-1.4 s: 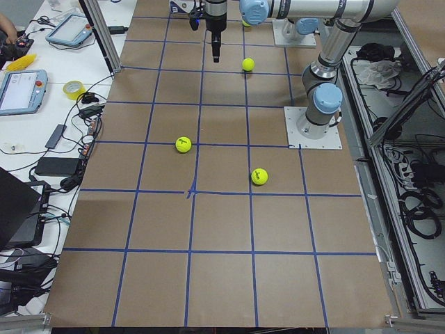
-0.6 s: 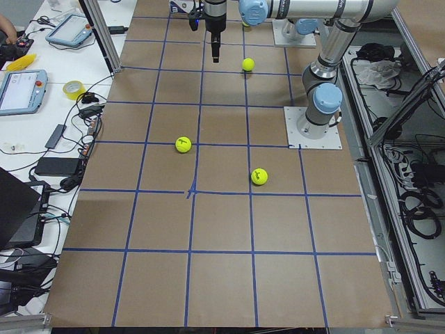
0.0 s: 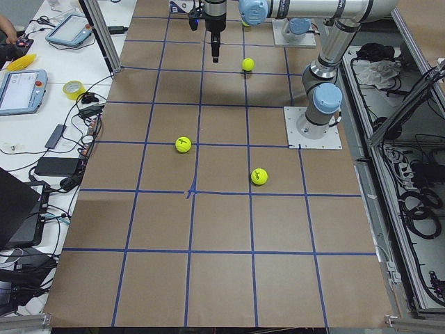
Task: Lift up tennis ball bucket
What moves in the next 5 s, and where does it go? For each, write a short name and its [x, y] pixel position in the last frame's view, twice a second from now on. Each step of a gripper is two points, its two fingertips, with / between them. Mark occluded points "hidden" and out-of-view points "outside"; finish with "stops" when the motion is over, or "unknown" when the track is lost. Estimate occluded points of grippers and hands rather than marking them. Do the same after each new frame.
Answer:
clear tennis ball can: [185, 6] [185, 6] [185, 6] [185, 6] [185, 6] [183, 6] [181, 6] [181, 14] [186, 37] [191, 59] [191, 69]
robot's right gripper: outside outside [171, 3]/outside [173, 10]/[176, 2] [172, 11]/[175, 3] [172, 10]/[175, 4] [169, 5]/outside [170, 23]/[164, 15] [184, 55]/[173, 49] [195, 73]/[182, 68] [199, 84]/[186, 80]

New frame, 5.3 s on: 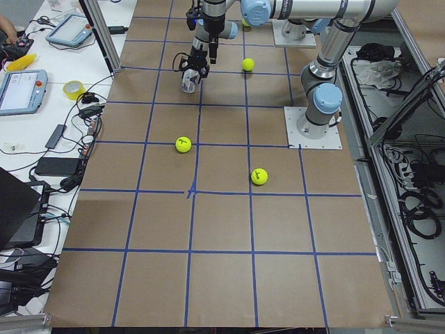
robot's left gripper: [213, 64]/[214, 50] [213, 64]/[214, 50] [213, 65]/[214, 51] [212, 66]/[213, 52] [206, 66]/[206, 50] [195, 81]/[196, 65] [189, 88]/[189, 72] [188, 92]/[188, 75] [189, 91]/[188, 74] [192, 89]/[191, 73] [192, 84]/[190, 73]
robot's right gripper: [198, 84]/[184, 80] [192, 76]/[176, 69] [181, 41]/[168, 32] outside outside outside outside stops

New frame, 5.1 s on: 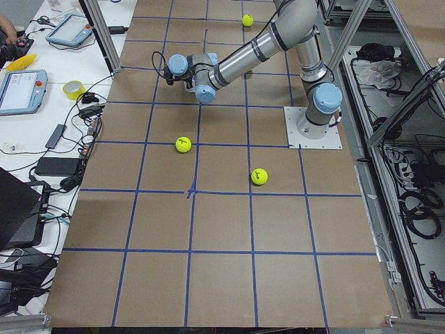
clear tennis ball can: [192, 74] [181, 70] [173, 68] [172, 69] stops
robot's left gripper: [191, 82]/[189, 74] [176, 67]/[175, 65] [167, 59]/[167, 58] [167, 57]/[167, 57] [170, 58]/[170, 57] [172, 59]/[172, 56] [172, 56]/[174, 44] [176, 43]/[179, 31] [184, 46]/[188, 34] [201, 57]/[203, 43] [211, 58]/[211, 44]

